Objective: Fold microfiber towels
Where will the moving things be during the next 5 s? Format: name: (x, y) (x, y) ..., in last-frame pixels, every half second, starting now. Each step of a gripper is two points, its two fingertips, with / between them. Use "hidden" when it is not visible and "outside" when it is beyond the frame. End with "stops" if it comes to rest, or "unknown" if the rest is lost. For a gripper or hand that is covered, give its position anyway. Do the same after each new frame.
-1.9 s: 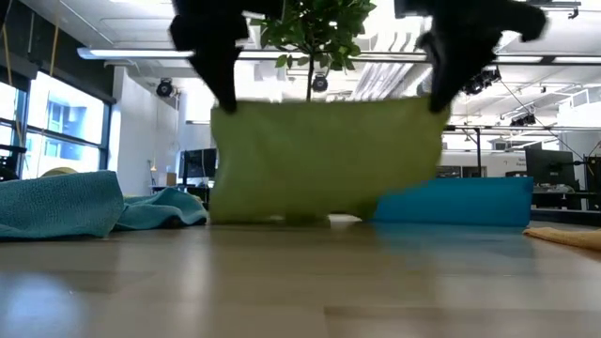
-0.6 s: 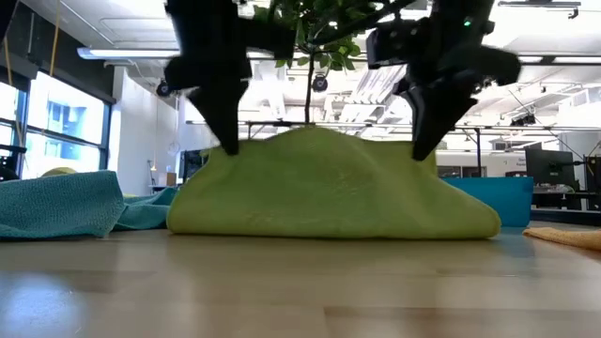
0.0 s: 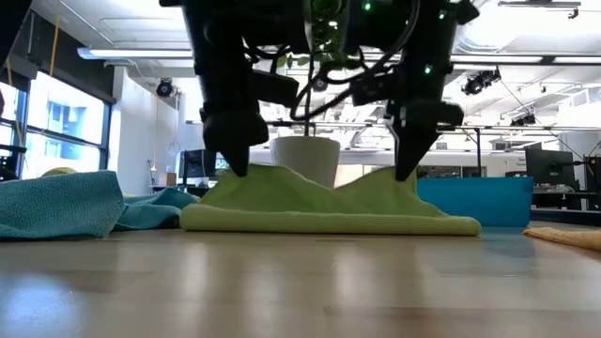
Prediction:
green microfiber towel: (327, 207) (326, 209) (321, 212) (318, 214) (324, 221) (331, 222) (366, 226) (365, 226) (365, 226) (371, 226) (373, 225)
robot's left gripper: (242, 170)/(242, 170) (246, 176)/(246, 176) (244, 178)/(244, 178) (245, 178)/(245, 178) (235, 175)/(240, 184) (228, 220)/(229, 226) (257, 221)/(259, 221) (244, 208)/(245, 210) (241, 224)/(243, 226) (248, 224)/(251, 225) (251, 222)/(253, 224)
robot's right gripper: (399, 181)/(399, 181) (398, 187)/(398, 187) (406, 186)/(404, 182) (390, 187)/(388, 182) (398, 191)/(396, 185) (401, 206)/(404, 203) (408, 212)/(411, 209) (462, 199)/(466, 195) (488, 217)/(500, 222) (465, 230)/(480, 237) (478, 237)/(479, 237)

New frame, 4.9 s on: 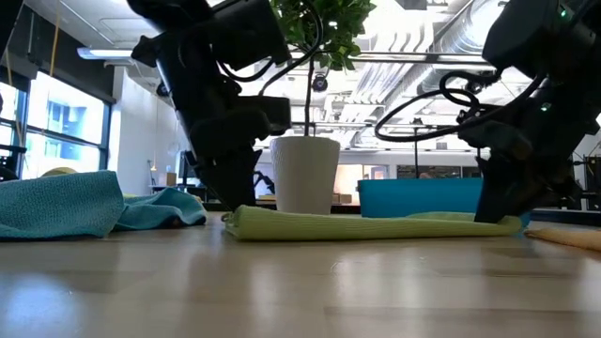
green microfiber towel: (371, 225) (386, 223) (388, 216) (359, 208) (317, 205) (307, 204) (276, 203) (255, 206) (237, 210) (235, 219) (240, 217)
robot's left gripper: (249, 223)/(252, 225) (262, 191)/(264, 188) (254, 98)/(252, 87) (196, 20)/(187, 3) outside outside outside outside outside outside outside
robot's right gripper: (477, 236)/(479, 237) (490, 227)/(490, 227) (452, 175)/(452, 175) (370, 173)/(370, 173) (323, 139)/(323, 139) (345, 143)/(345, 143) (281, 131)/(281, 131) (248, 144)/(248, 144) (223, 130)/(243, 142) (259, 157)/(277, 162) (294, 229)/(305, 226)

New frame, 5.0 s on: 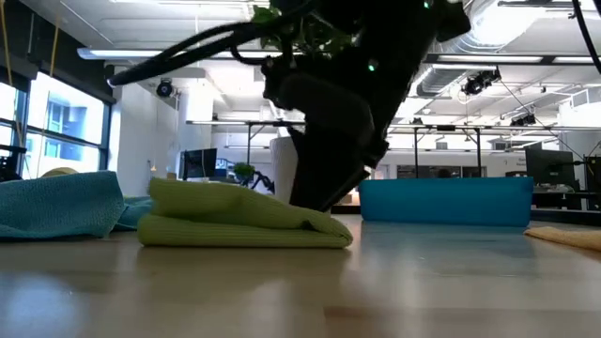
green microfiber towel: (240, 217) (347, 218) (352, 219) (353, 219) (354, 219) (354, 220) (355, 221) (416, 203) (442, 183) (428, 165) (430, 176)
robot's left gripper: outside outside (186, 31)/(185, 21) (211, 101)/(212, 99) (222, 125)/(224, 124) (232, 120)/(234, 119) (231, 121)/(232, 120) stops
robot's right gripper: (294, 229)/(305, 226) (390, 230)/(387, 220) (430, 206)/(431, 202) (382, 207)/(397, 218) (370, 221)/(386, 230) (376, 225)/(381, 228) (374, 220)/(375, 220) (418, 171)/(418, 171) (430, 155)/(430, 155) (419, 142)/(419, 142) (427, 172)/(427, 172)

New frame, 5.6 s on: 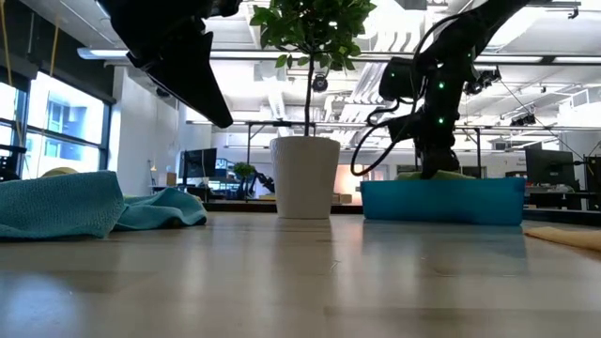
orange microfiber towel: (573, 238) (573, 238) (573, 238) (573, 238) (570, 236) (558, 230) (535, 225) (496, 222) (464, 220) stops
robot's left gripper: (228, 118)/(231, 118) (228, 118)/(231, 118) (231, 109)/(235, 106) (237, 102)/(241, 98) (242, 94)/(246, 87) (239, 89)/(242, 82) (235, 87)/(237, 79) (236, 86)/(238, 78) (235, 84)/(237, 77) (231, 84)/(232, 76) (231, 84)/(232, 76)
robot's right gripper: (424, 179)/(424, 179) (431, 160)/(432, 148) (499, 155)/(499, 158) outside (599, 239)/(581, 243) (433, 201)/(432, 197) (546, 190)/(534, 201) (564, 261)/(548, 256) (364, 184)/(370, 183) (516, 186)/(500, 191) outside/(596, 219)

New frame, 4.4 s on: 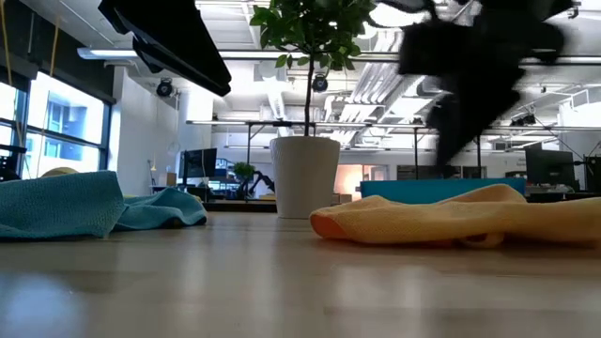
orange microfiber towel: (462, 220) (462, 220) (462, 215) (461, 189) (460, 164) (441, 124) (422, 83) (413, 121) (339, 210) (324, 229) (324, 230)
robot's left gripper: (231, 84)/(232, 76) (231, 84)/(232, 76) (232, 84)/(232, 76) (232, 83)/(233, 76) (230, 82)/(230, 73) (214, 67)/(211, 57) (213, 65)/(211, 55) (213, 65)/(211, 55) (212, 65)/(210, 54) (231, 53)/(231, 40) (268, 75)/(267, 59)
robot's right gripper: (449, 171)/(439, 178) outside/(595, 219) outside/(574, 213) (580, 213)/(577, 213) (468, 83)/(468, 83) outside outside outside (369, 119)/(366, 121) (391, 111)/(378, 127) (431, 153)/(411, 162)

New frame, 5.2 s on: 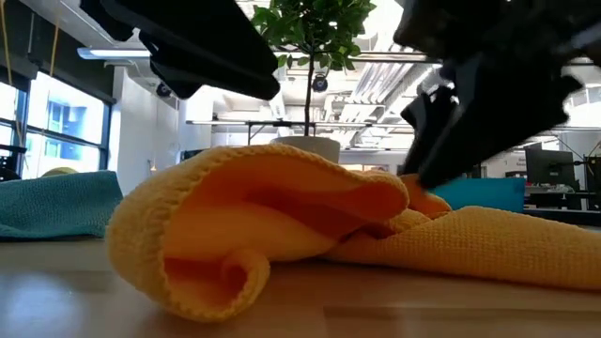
orange microfiber towel: (324, 230) (326, 223) (328, 217) (329, 212) (329, 209) (329, 207) (327, 196) (358, 178) (372, 165) (380, 155) (376, 158)
robot's left gripper: (281, 80)/(280, 60) (280, 24)/outside (292, 27)/outside (329, 17)/(340, 0) outside outside (287, 33)/(301, 28) (281, 82)/(294, 77) (281, 104)/(292, 98) (282, 115)/(285, 113) (272, 35)/(272, 35)
robot's right gripper: (420, 188)/(402, 190) (394, 199)/(390, 197) (395, 119)/(394, 119) outside outside outside outside outside outside outside outside

